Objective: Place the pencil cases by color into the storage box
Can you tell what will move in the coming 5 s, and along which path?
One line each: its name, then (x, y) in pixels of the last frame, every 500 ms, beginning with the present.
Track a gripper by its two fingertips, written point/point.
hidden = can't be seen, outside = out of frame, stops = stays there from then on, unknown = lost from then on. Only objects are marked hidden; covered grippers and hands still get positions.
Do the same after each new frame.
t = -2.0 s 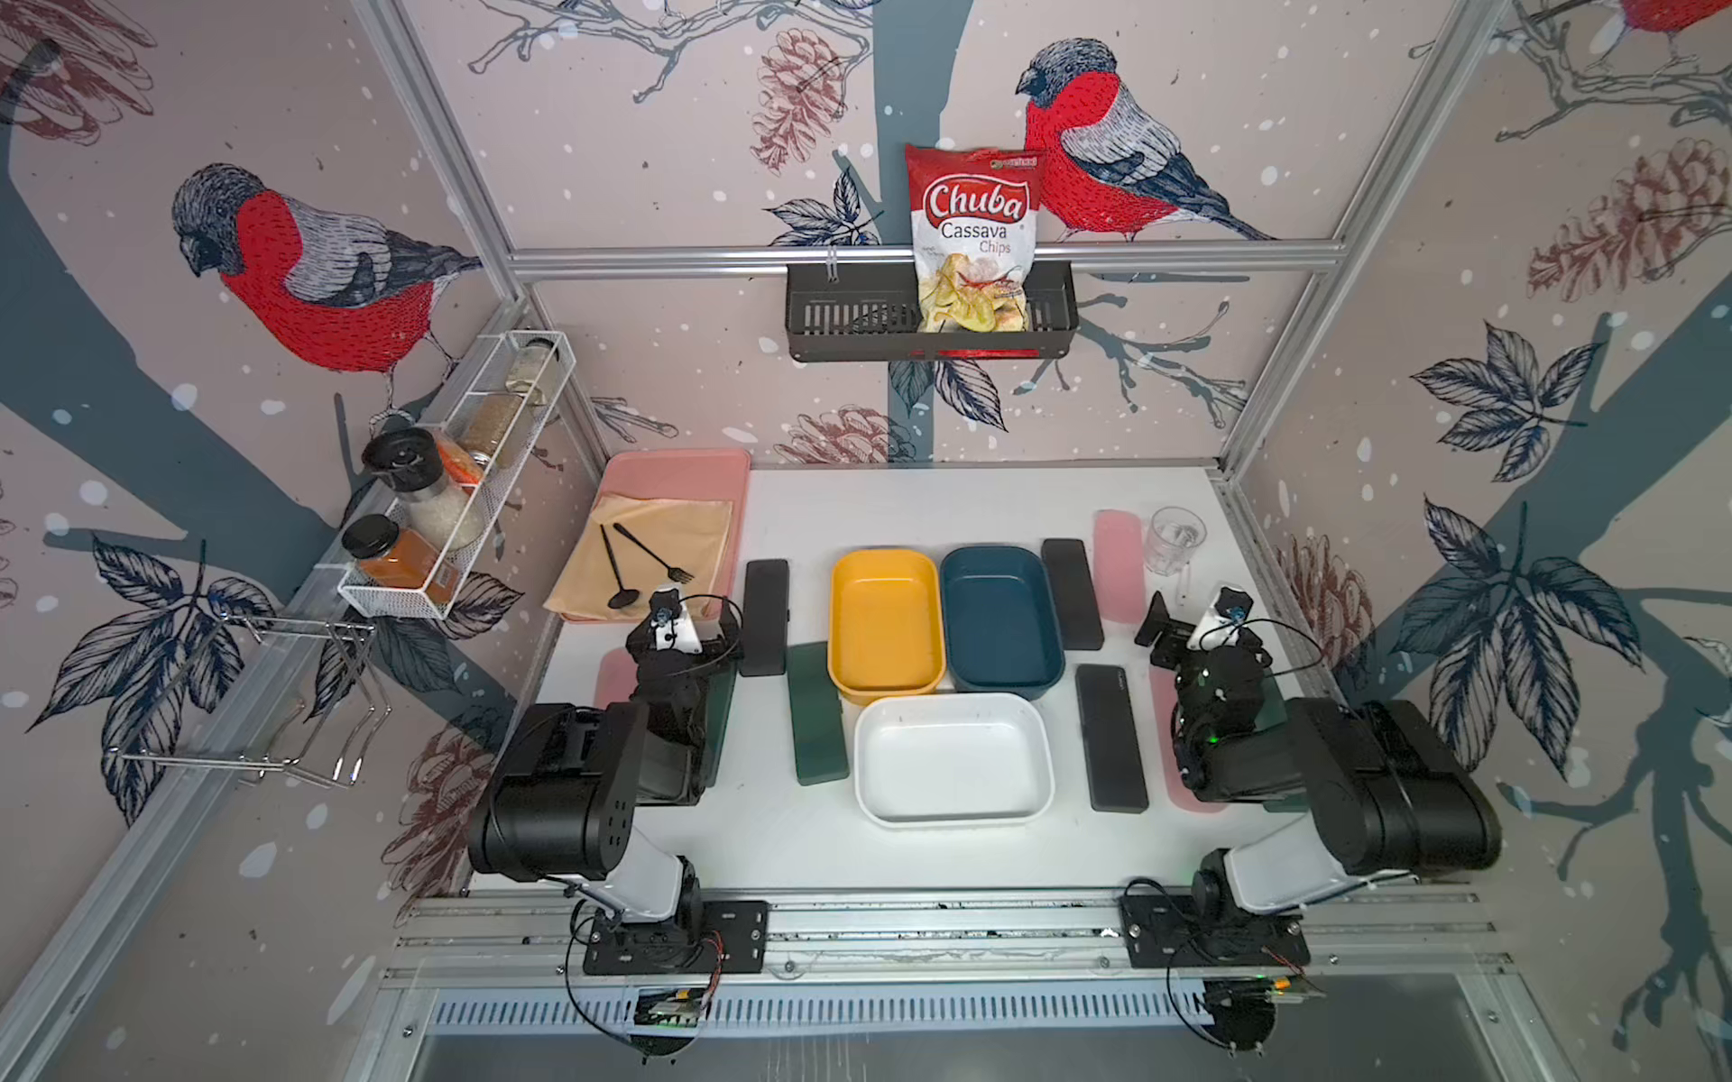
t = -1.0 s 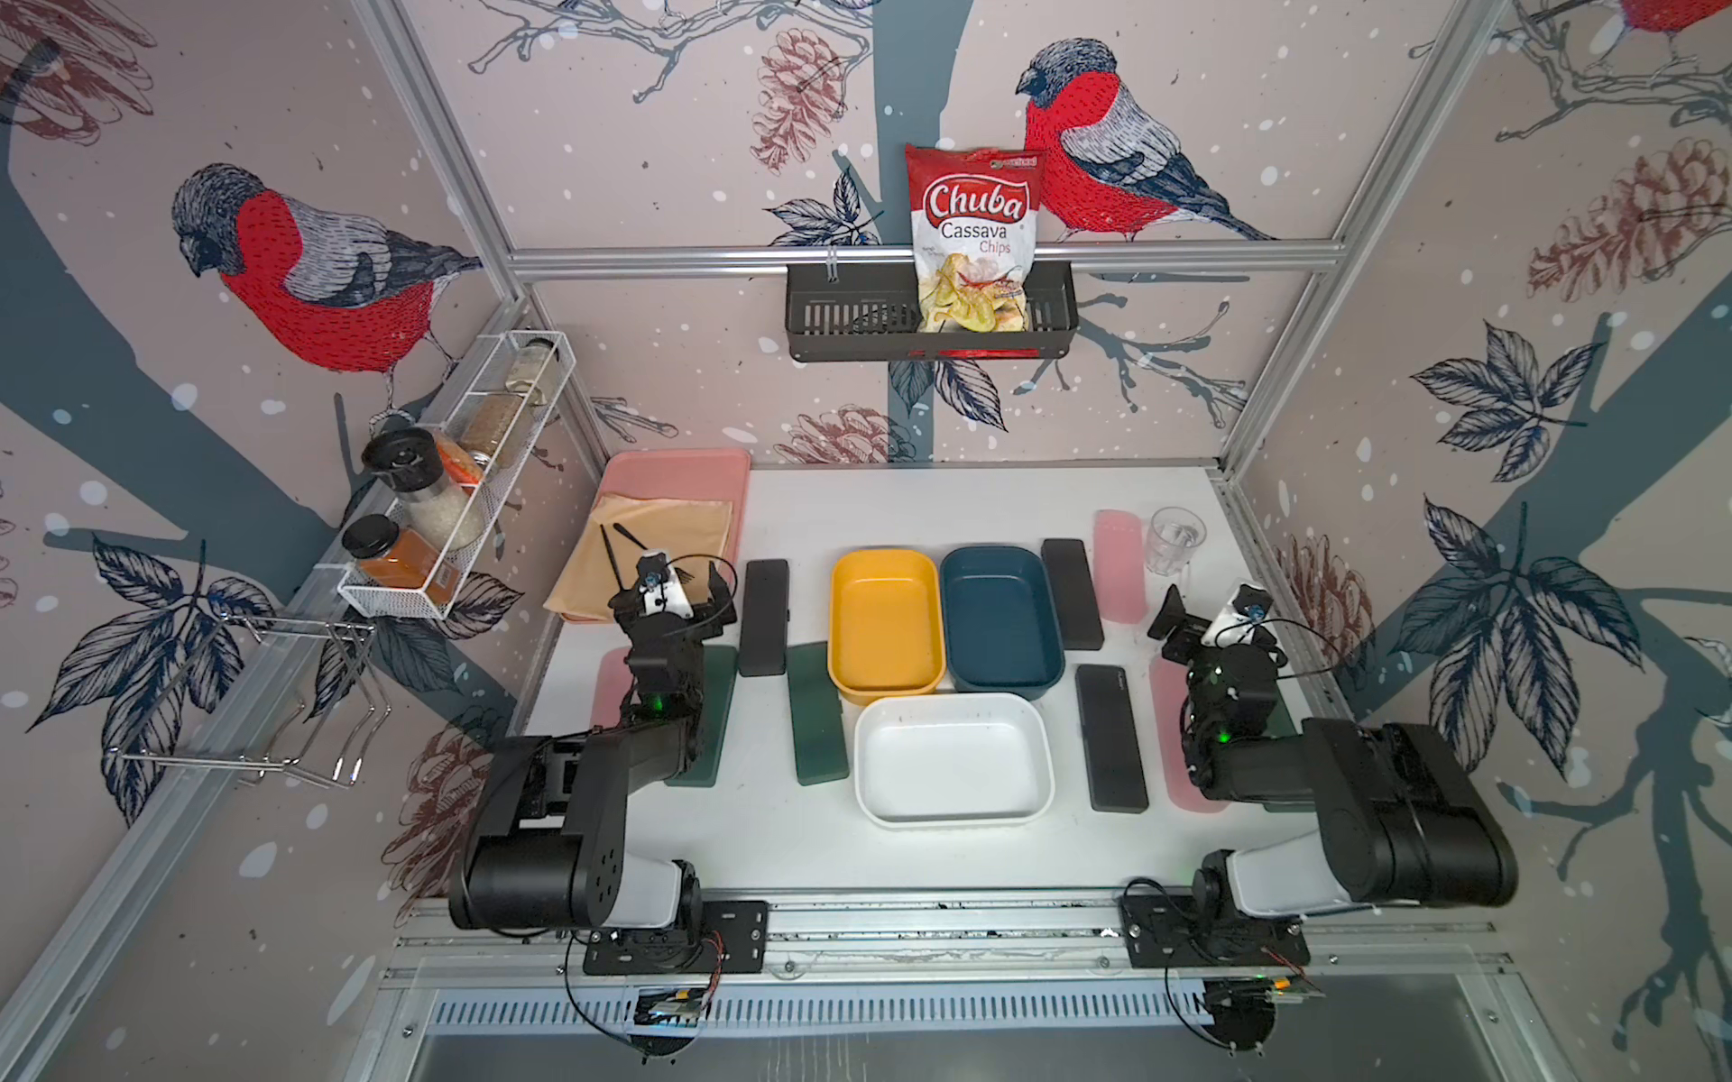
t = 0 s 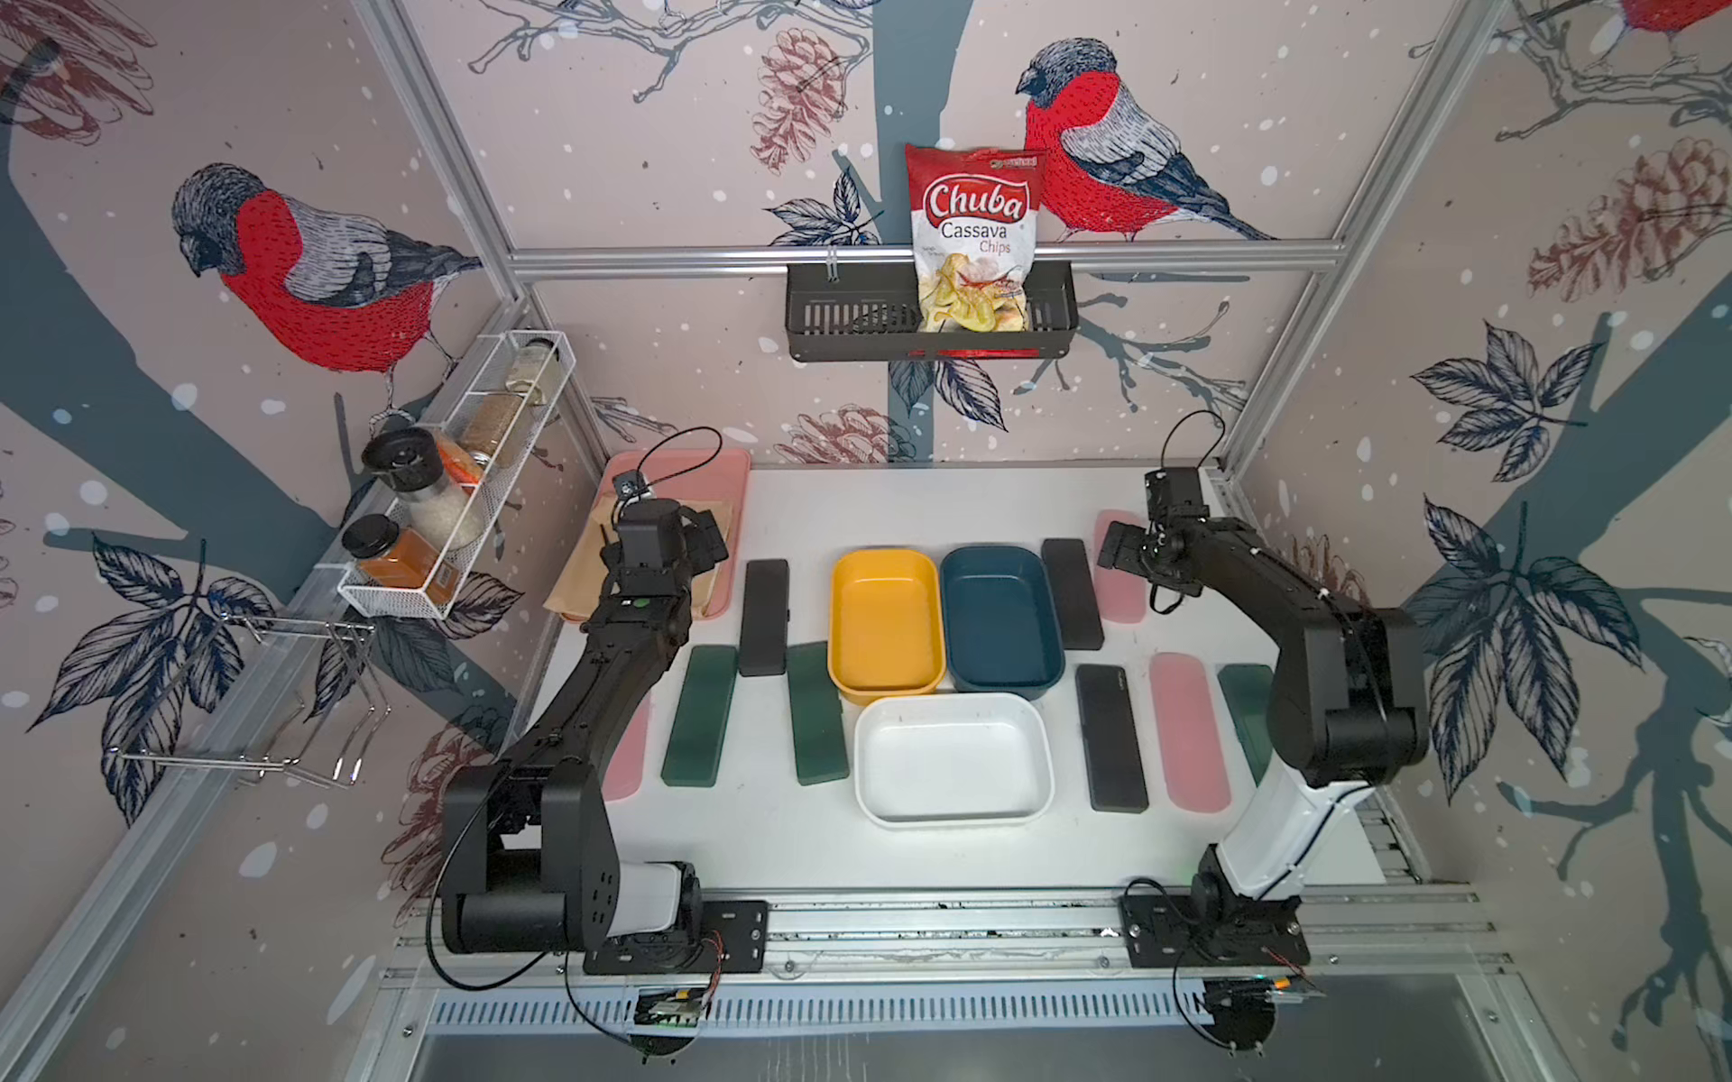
pink pencil case: (1118, 565) (1118, 565) (1118, 565) (1118, 565) (1118, 565) (1118, 565) (1115, 563) (1115, 560) (1112, 549) (1110, 547) (1064, 562)
robot's right gripper: (1110, 553)/(1172, 574) (1101, 564)/(1161, 581) (1100, 568)/(1160, 581) (1096, 562)/(1156, 573) (1093, 563)/(1152, 575) (1090, 568)/(1147, 579) (1090, 563)/(1140, 570) (1090, 560)/(1134, 564) (1091, 547)/(1136, 550) (1083, 539)/(1131, 537) (1040, 566)/(1082, 544)

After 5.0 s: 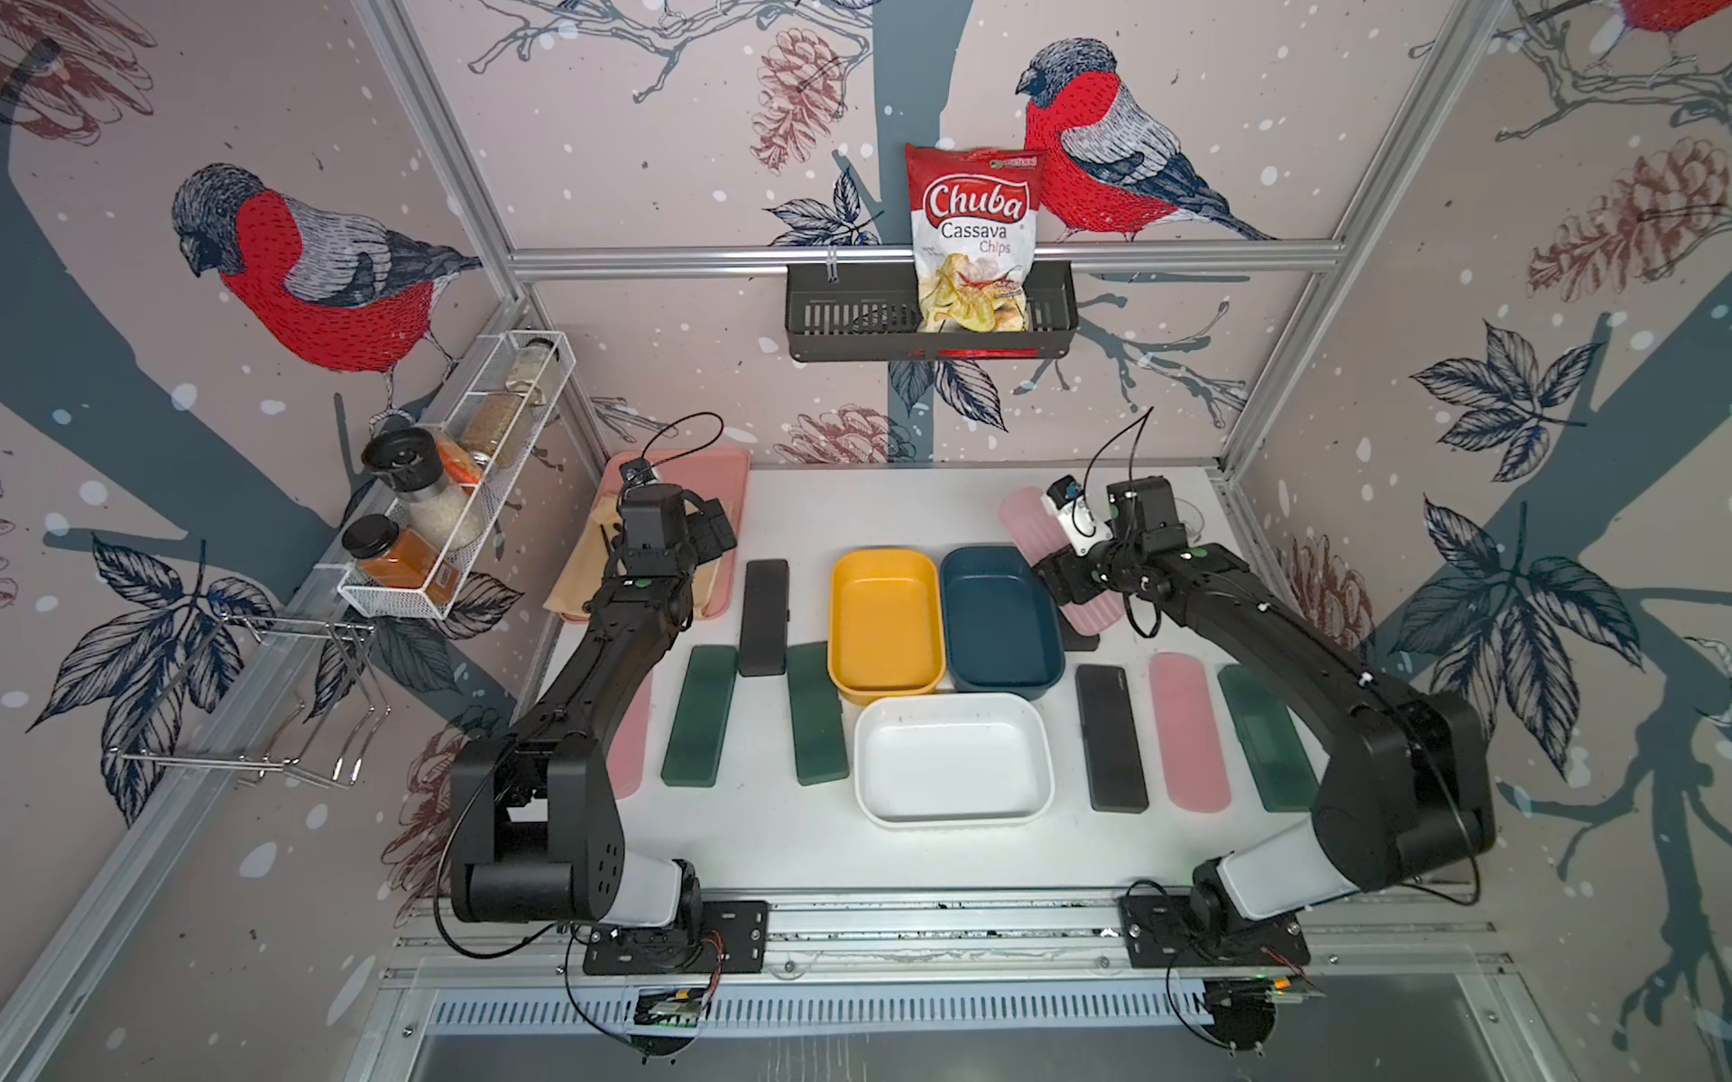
pink pencil case: (1061, 563) (996, 619) (958, 710) (960, 746) stops
robot's left gripper: (650, 534)/(713, 510) (652, 537)/(714, 511) (651, 544)/(714, 518) (651, 549)/(713, 522) (653, 550)/(716, 524) (653, 552)/(716, 527) (659, 556)/(721, 532) (665, 568)/(727, 544) (689, 583)/(749, 560) (728, 607)/(786, 593) (734, 614)/(791, 604)
robot's right gripper: (1035, 571)/(1077, 547) (988, 650)/(1009, 601) (951, 742)/(957, 682) (960, 780)/(961, 720) (952, 783)/(952, 724) (947, 786)/(947, 728) (950, 794)/(949, 737) (948, 799)/(949, 729) (940, 777)/(944, 704) (937, 727)/(955, 656) (940, 718)/(966, 651)

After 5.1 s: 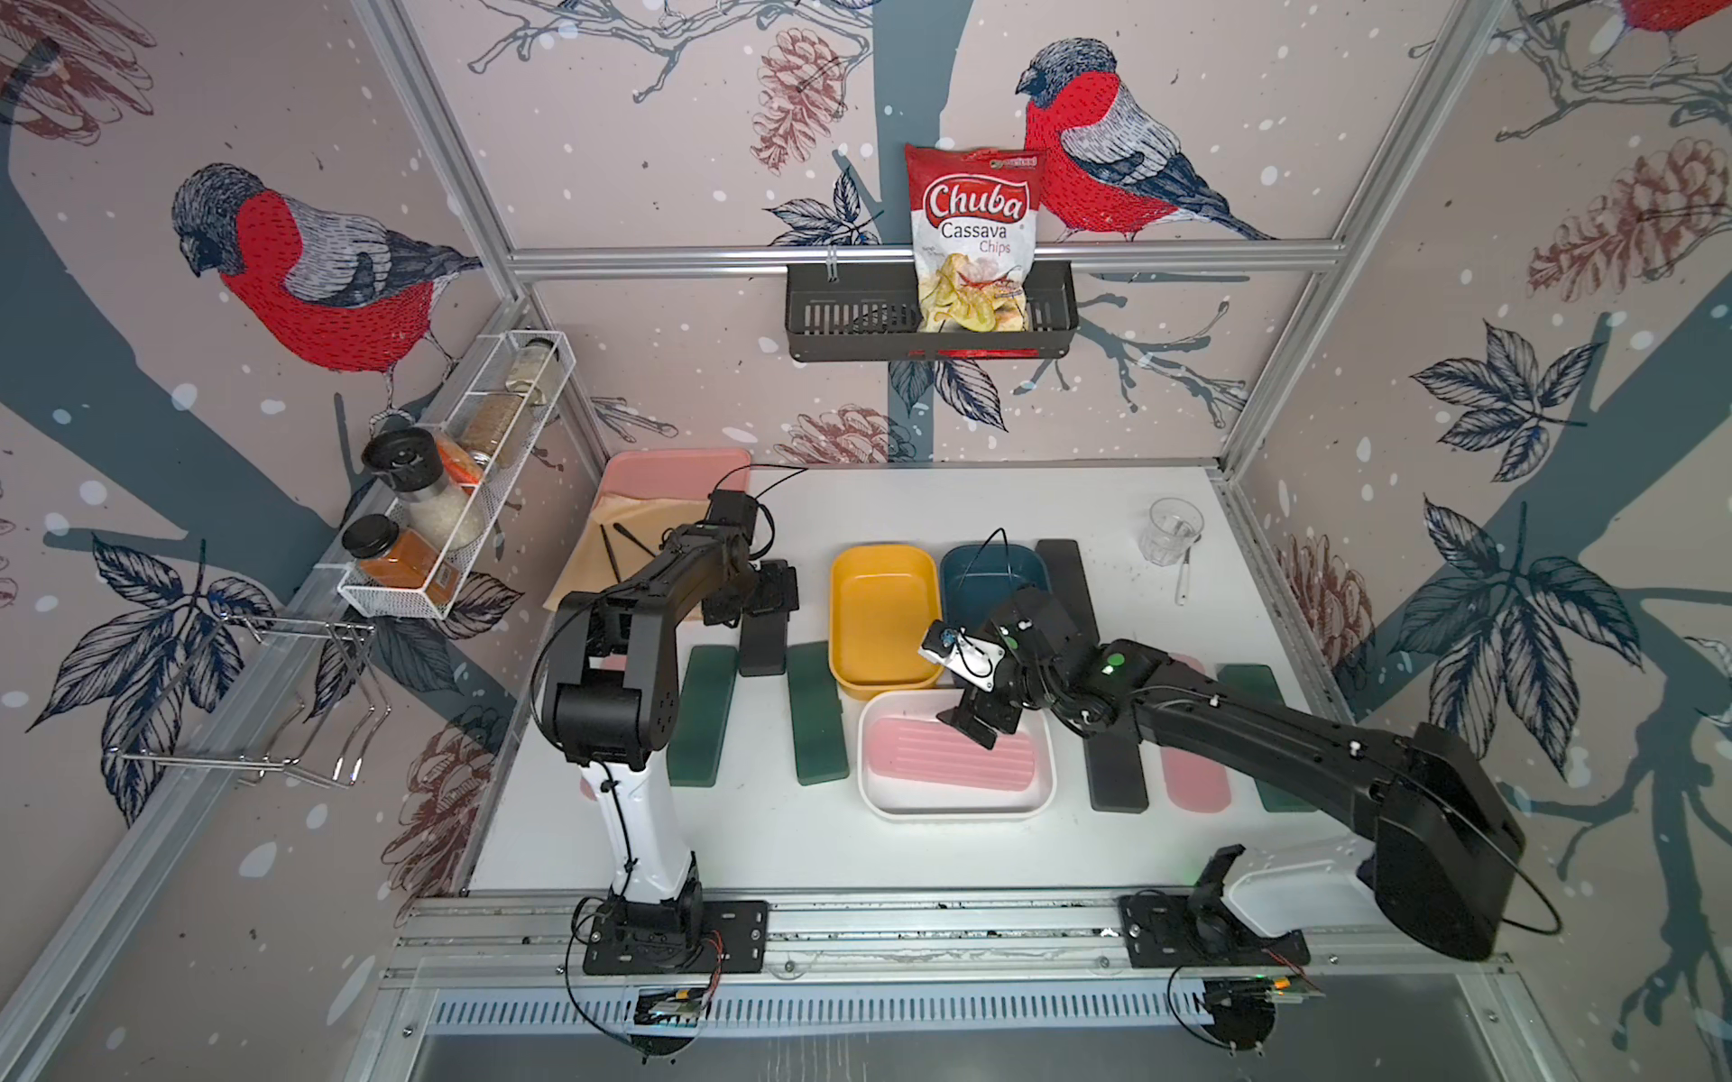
black pencil case: (763, 617) (763, 616) (763, 614) (763, 579) (801, 573) (860, 599) (877, 617) (881, 623) stops
robot's left gripper: (737, 615)/(793, 604) (740, 613)/(796, 606) (748, 612)/(785, 607) (745, 570)/(787, 564) (785, 565)/(829, 559) (842, 593)/(887, 586) (860, 609)/(903, 600) (862, 620)/(905, 612) stops
robot's right gripper: (941, 717)/(966, 650) (942, 714)/(970, 650) (942, 710)/(971, 647) (954, 684)/(991, 627) (986, 625)/(1038, 586) (1009, 608)/(1067, 579) (1019, 614)/(1078, 588) (1027, 620)/(1087, 595) (1029, 620)/(1089, 596) stops

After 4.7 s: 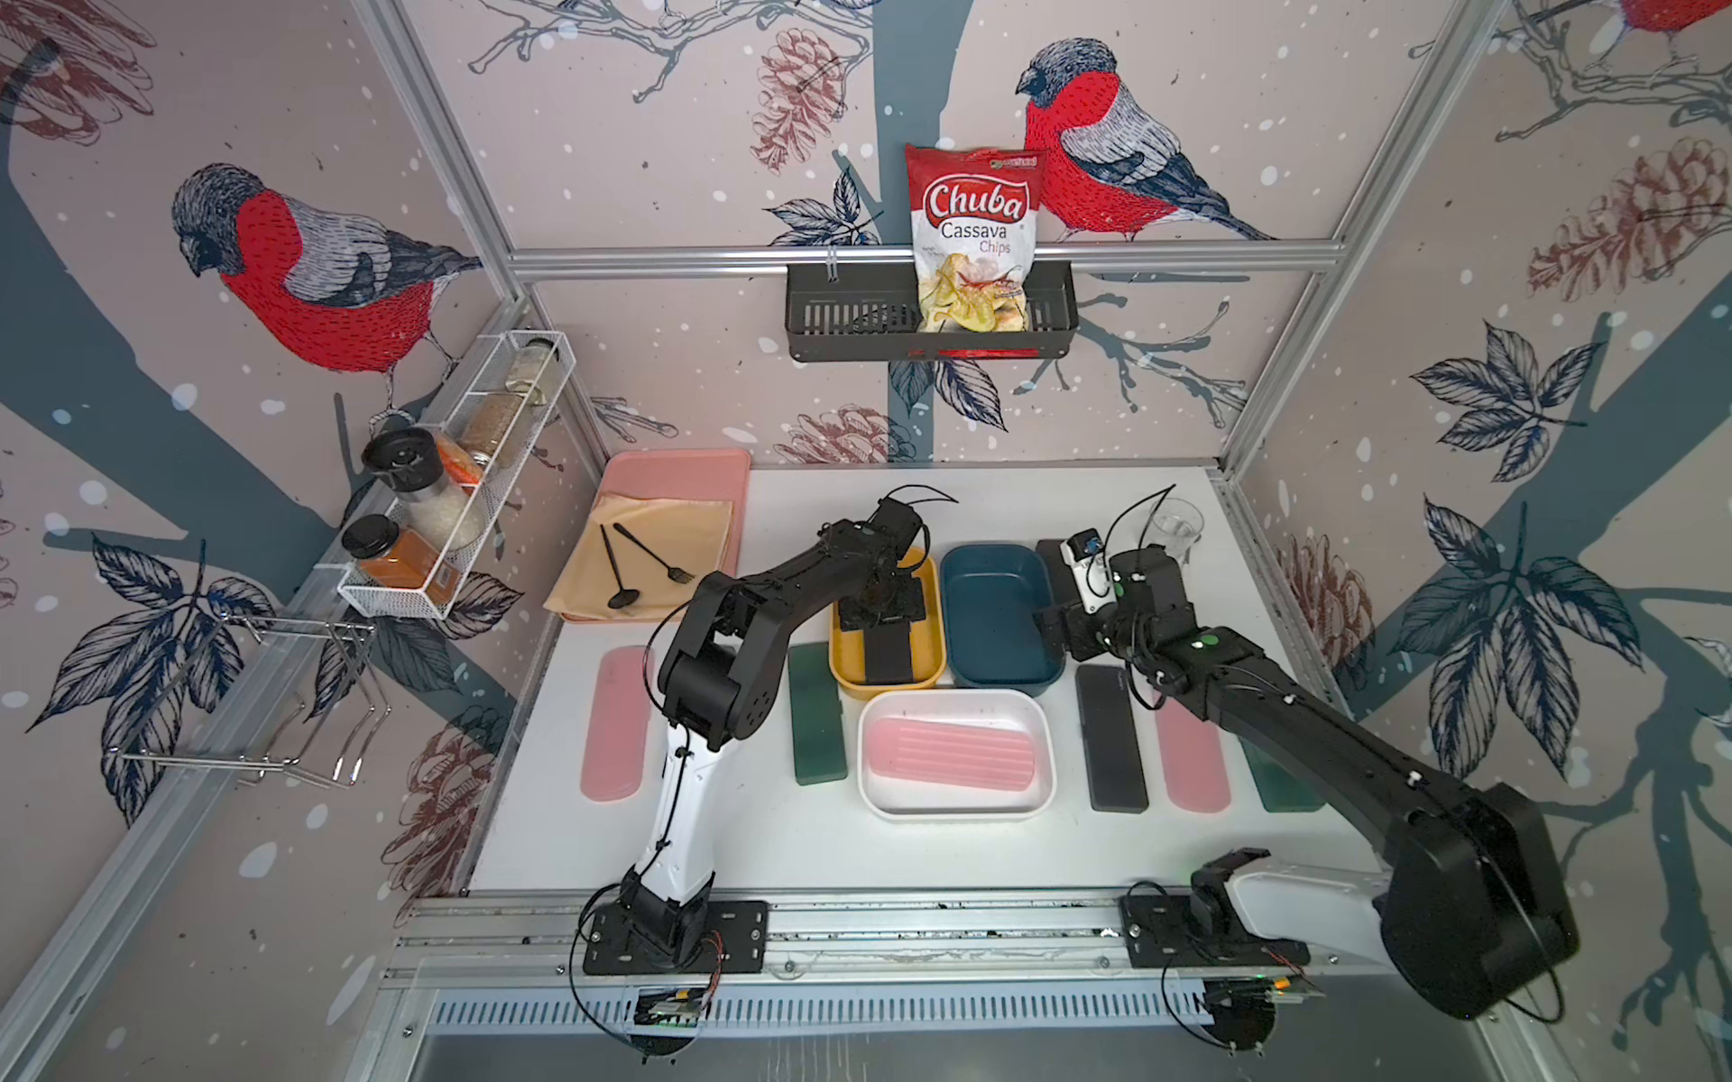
black pencil case: (1066, 595) (1066, 595) (1066, 595) (1066, 595) (1066, 595) (1066, 594) (1066, 593) (1074, 600) (1079, 592) (1078, 563) (1036, 557)
robot's left gripper: (864, 625)/(913, 618) (858, 623)/(916, 614) (850, 599)/(910, 590) (855, 579)/(915, 571) (857, 575)/(918, 567) (860, 574)/(920, 566) (862, 577)/(922, 569) (864, 577)/(924, 569) (866, 579)/(926, 571) (856, 561)/(917, 551) (810, 555)/(871, 539)
robot's right gripper: (1036, 617)/(1097, 595) (1046, 607)/(1108, 592) (1051, 552)/(1113, 552) (1053, 546)/(1111, 551) (1044, 542)/(1097, 548) (1032, 554)/(1085, 559) (1032, 563)/(1086, 566) (1041, 586)/(1092, 585) (1052, 594)/(1093, 594) (1057, 545)/(1099, 547) (1010, 545)/(1053, 543)

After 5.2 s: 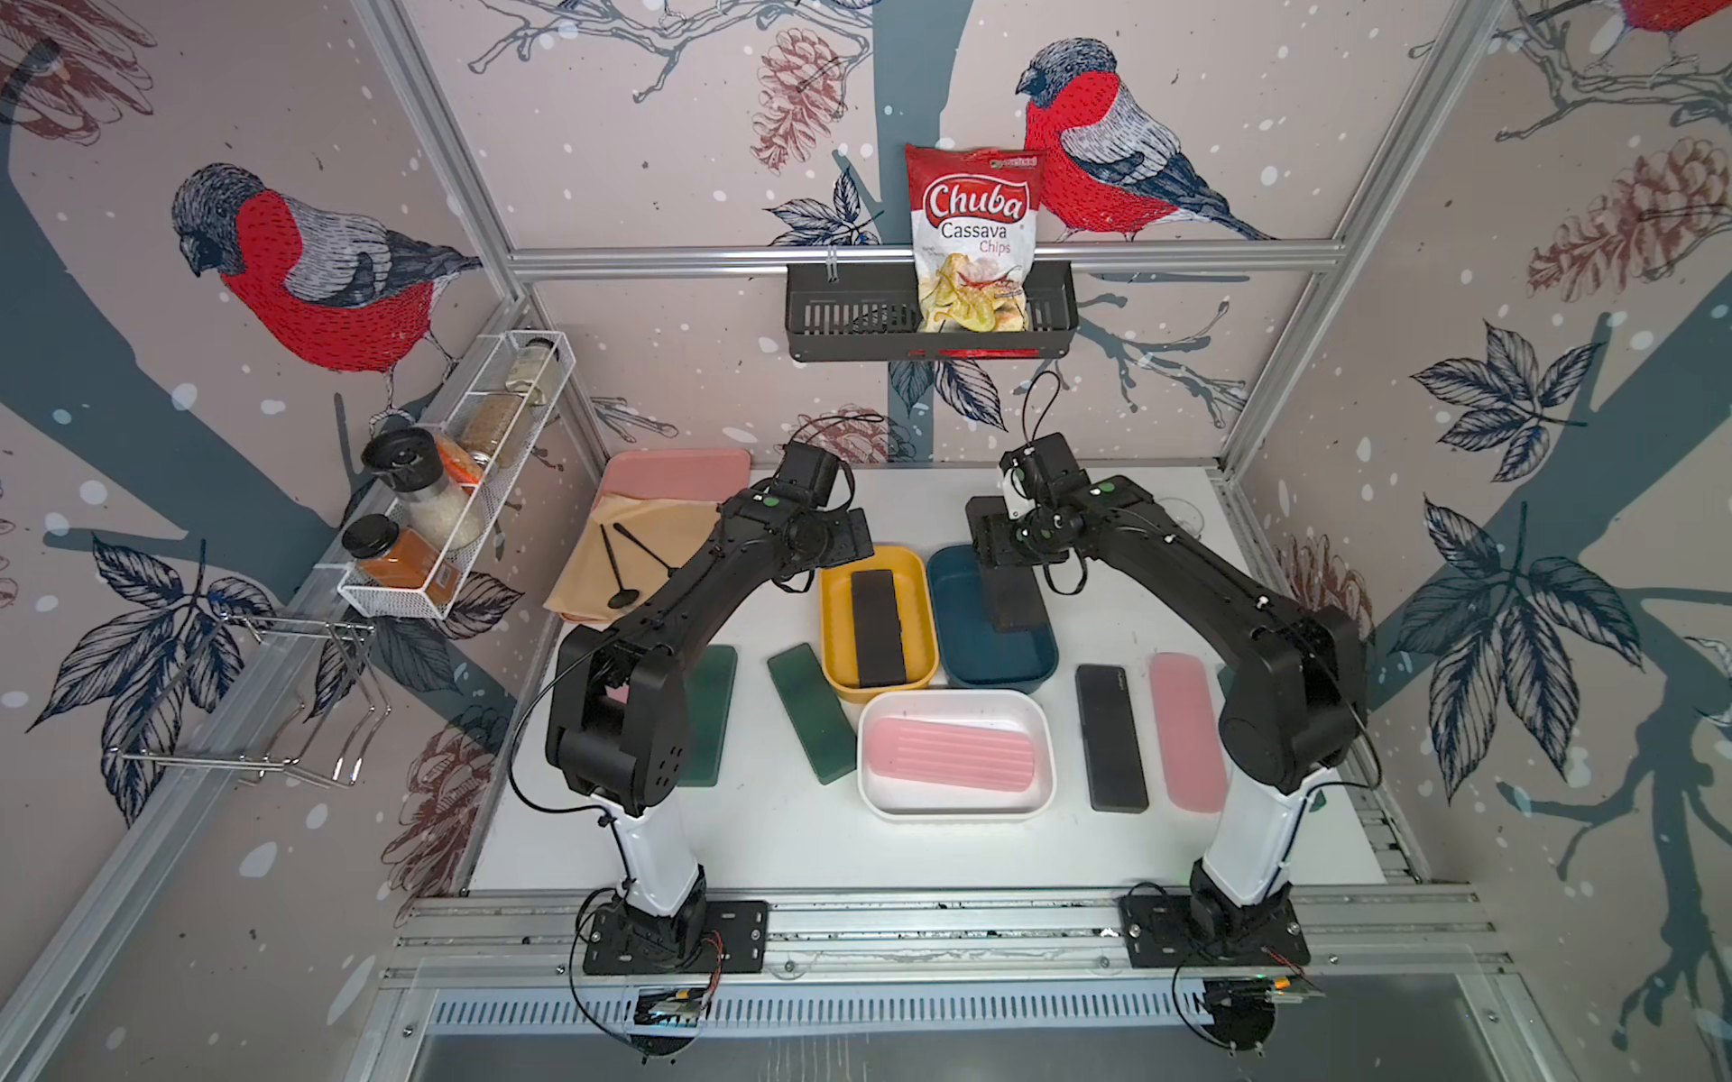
black pencil case: (1004, 563) (942, 573) (901, 598) (895, 606) stops
robot's left gripper: (802, 561)/(862, 543) (777, 568)/(837, 545) (762, 580)/(822, 554) (760, 588)/(820, 560) (761, 585)/(820, 558) (761, 585)/(821, 559) (760, 587)/(820, 560) (758, 589)/(818, 562) (756, 626)/(818, 599) (760, 689)/(823, 659) (771, 716)/(828, 679)
robot's right gripper: (975, 550)/(1018, 548) (911, 563)/(953, 561) (873, 586)/(913, 584) (866, 594)/(907, 592) (866, 601)/(907, 599) (867, 603)/(907, 601) (866, 604)/(907, 601) (863, 596)/(911, 591) (860, 586)/(909, 577) (865, 560)/(917, 547) (880, 572)/(933, 558)

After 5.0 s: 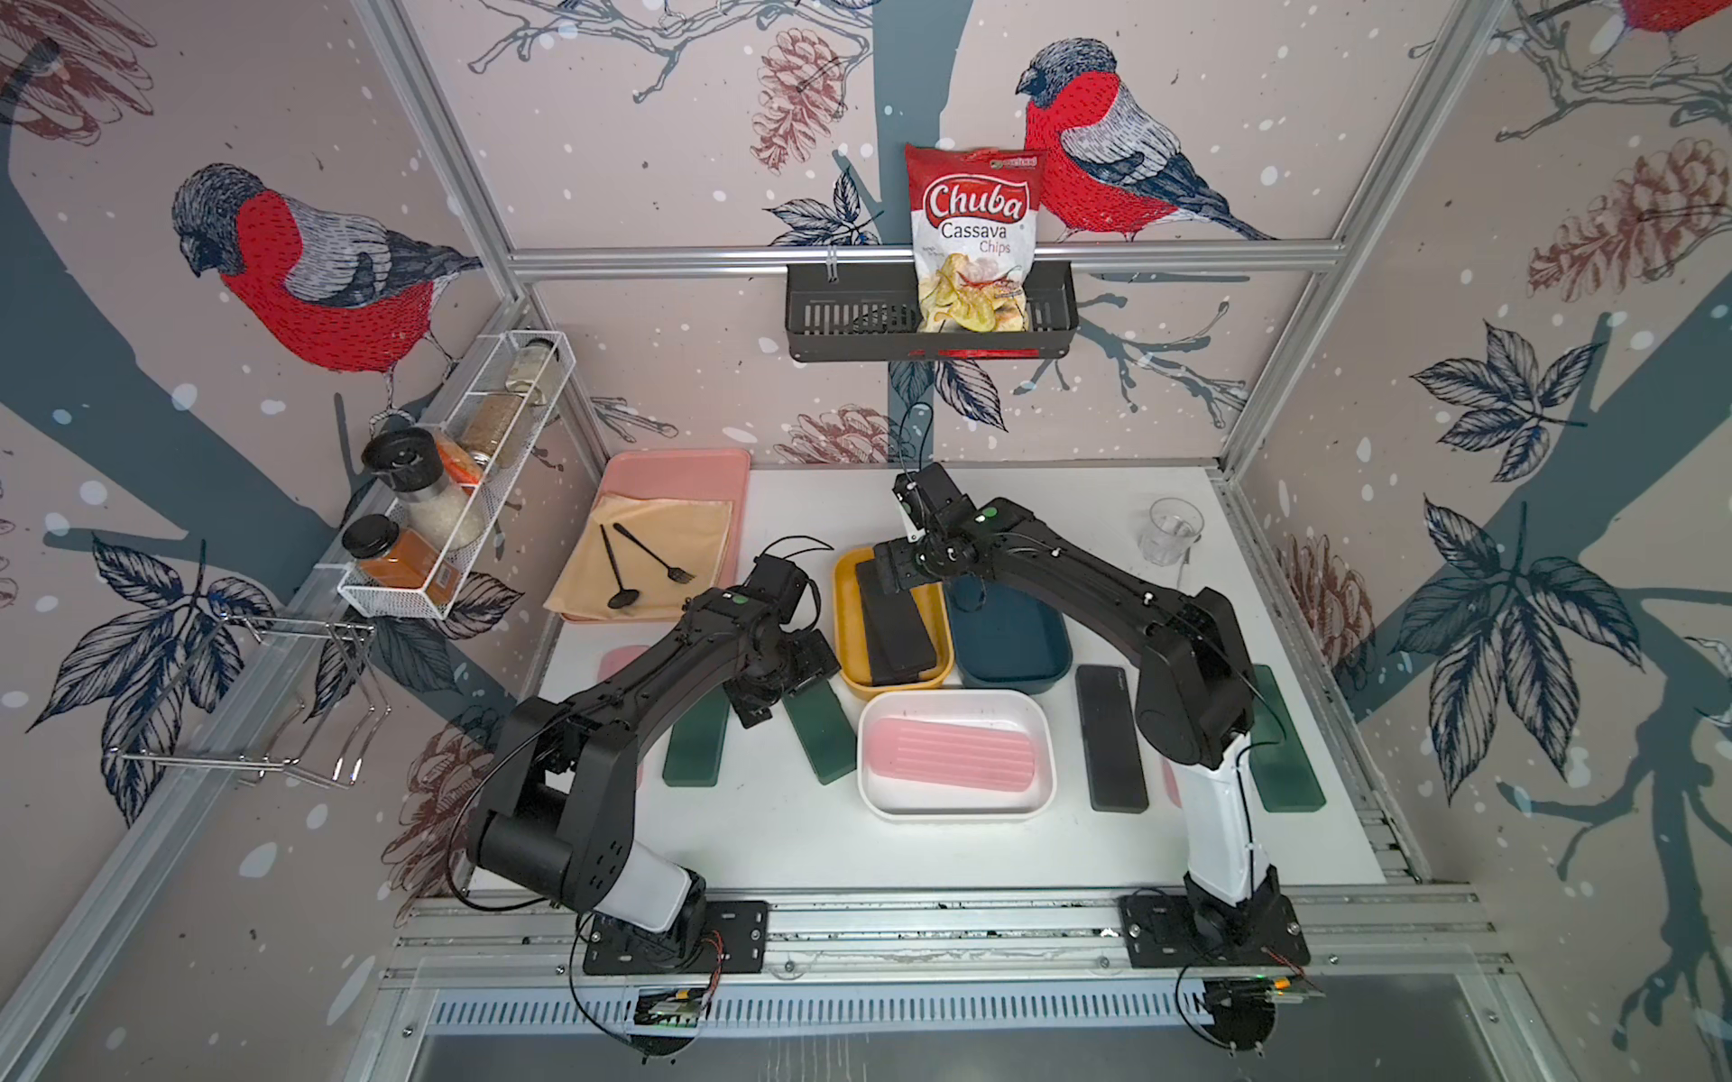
dark green pencil case: (815, 711) (815, 711) (815, 711) (808, 720) (795, 720) (786, 671) (813, 608) (889, 569) (954, 576) (973, 589) (982, 601)
robot's left gripper: (771, 714)/(828, 677) (777, 719)/(832, 680) (778, 726)/(832, 689) (775, 727)/(824, 696) (766, 723)/(809, 698) (754, 667)/(800, 646) (773, 601)/(822, 584) (868, 556)/(916, 545) (939, 566)/(984, 557) (973, 576)/(1015, 565) (974, 596)/(1016, 585)
robot's right gripper: (879, 572)/(932, 558) (882, 572)/(935, 559) (874, 571)/(927, 558) (869, 570)/(922, 557) (869, 570)/(922, 557) (889, 555)/(942, 547) (947, 538)/(1001, 537) (997, 531)/(1052, 536) (1031, 530)/(1087, 538) (1057, 538)/(1114, 546) (1073, 549)/(1130, 559)

